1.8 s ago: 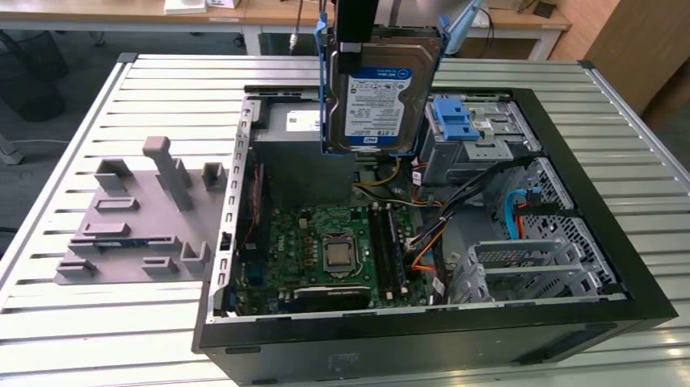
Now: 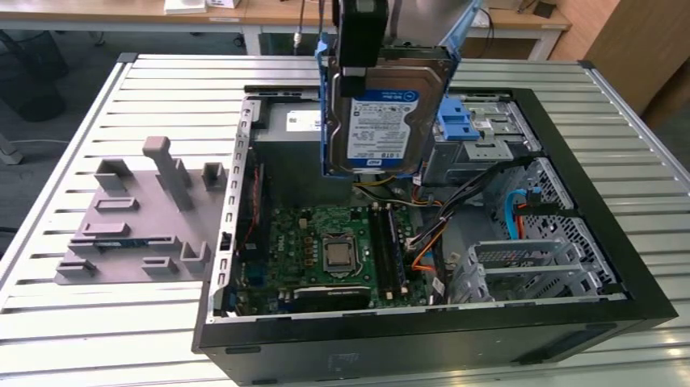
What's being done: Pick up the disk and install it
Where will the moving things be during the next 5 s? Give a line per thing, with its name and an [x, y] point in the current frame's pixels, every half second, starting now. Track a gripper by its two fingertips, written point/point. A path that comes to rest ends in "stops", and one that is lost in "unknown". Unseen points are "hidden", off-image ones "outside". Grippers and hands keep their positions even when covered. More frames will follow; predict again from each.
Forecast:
hard disk in blue caddy: [384, 112] [394, 123] [405, 133] [415, 144] [419, 158] [429, 171] [444, 179] [465, 184] [475, 194] [493, 196] [513, 196]
black two-finger gripper: [353, 95]/[353, 81] [364, 106]/[363, 91] [375, 117]/[373, 101] [386, 128]/[384, 112] [389, 143]/[387, 126] [397, 161]/[394, 143] [414, 170]/[410, 152] [438, 174]/[432, 156] [449, 186]/[442, 167] [470, 190]/[463, 171] [495, 191]/[487, 173]

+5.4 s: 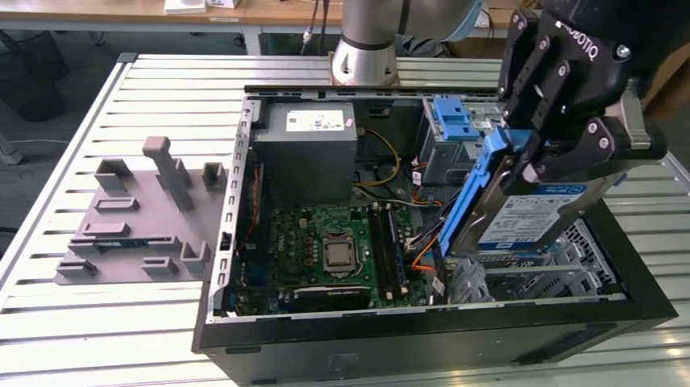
hard disk in blue caddy: [528, 196] [533, 198] [536, 200] [548, 201] [561, 203] [565, 205] [567, 207] stops
black two-finger gripper: [516, 191]/[507, 173] [521, 192]/[511, 174] [524, 195]/[514, 176] [537, 197]/[527, 178] [551, 199]/[540, 181] [557, 201]/[546, 183] [561, 203]/[550, 184] [563, 204]/[552, 186] [564, 205]/[553, 187] stops

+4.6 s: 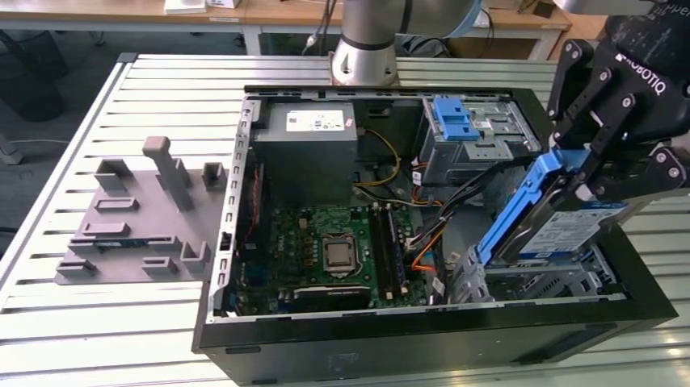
hard disk in blue caddy: [568, 211] [567, 212] [566, 214] [565, 215] [564, 216] [563, 217] [562, 218] [560, 220] [559, 221] [557, 222] [555, 224]
black two-finger gripper: [564, 209]/[553, 190] [562, 210]/[551, 192] [560, 213]/[549, 195] [558, 214]/[547, 196] [558, 216]/[547, 198] [556, 217]/[546, 199] [555, 218]/[544, 200] [554, 220]/[543, 201] [552, 221]/[541, 202] [550, 222]/[539, 204] [548, 224]/[537, 207]

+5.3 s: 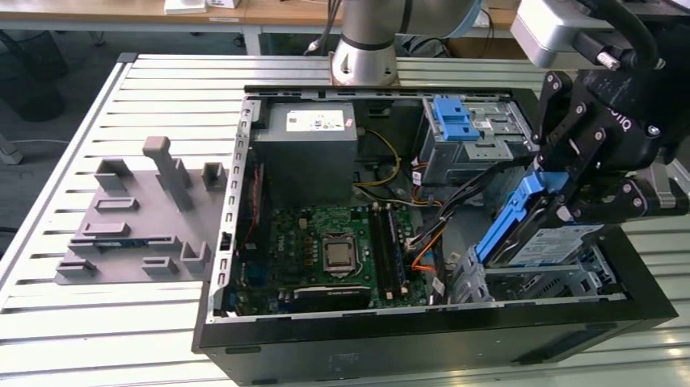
hard disk in blue caddy: [553, 226] [549, 229] [535, 245] [513, 271] stops
black two-finger gripper: [547, 226]/[536, 209] [543, 230]/[533, 212] [540, 234]/[526, 210] [539, 238]/[517, 203] [537, 235]/[519, 206] [535, 233]/[520, 208] [534, 230]/[521, 210] [533, 228]/[522, 212] [532, 227]/[524, 214] stops

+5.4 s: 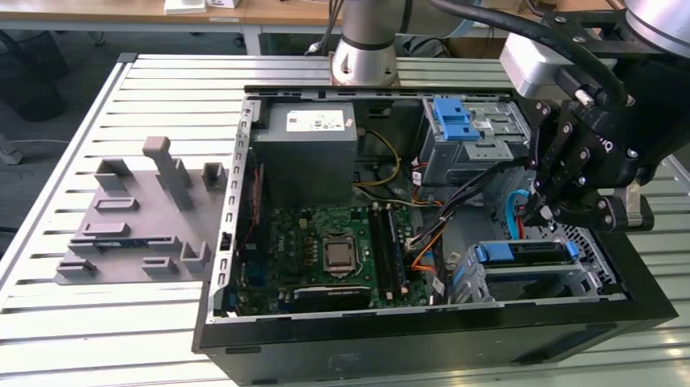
black two-finger gripper: [532, 224]/[528, 218] [544, 221]/[540, 216] [556, 218]/[553, 213] [568, 215]/[565, 210] [570, 214]/[567, 210] [570, 214]/[567, 210] [570, 214]/[567, 210] [571, 215]/[568, 211] [571, 218]/[568, 213] stops

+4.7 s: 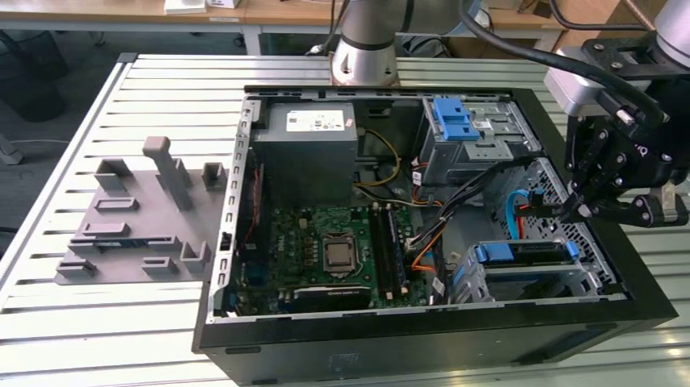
black two-finger gripper: [567, 221]/[564, 217] [567, 221]/[564, 217] [567, 221]/[564, 217] [568, 222]/[564, 218] [567, 222]/[564, 218] [563, 216]/[560, 212] [559, 214]/[554, 207] [554, 215]/[546, 202] [551, 215]/[542, 201] [548, 215]/[539, 200] [545, 215]/[536, 200]

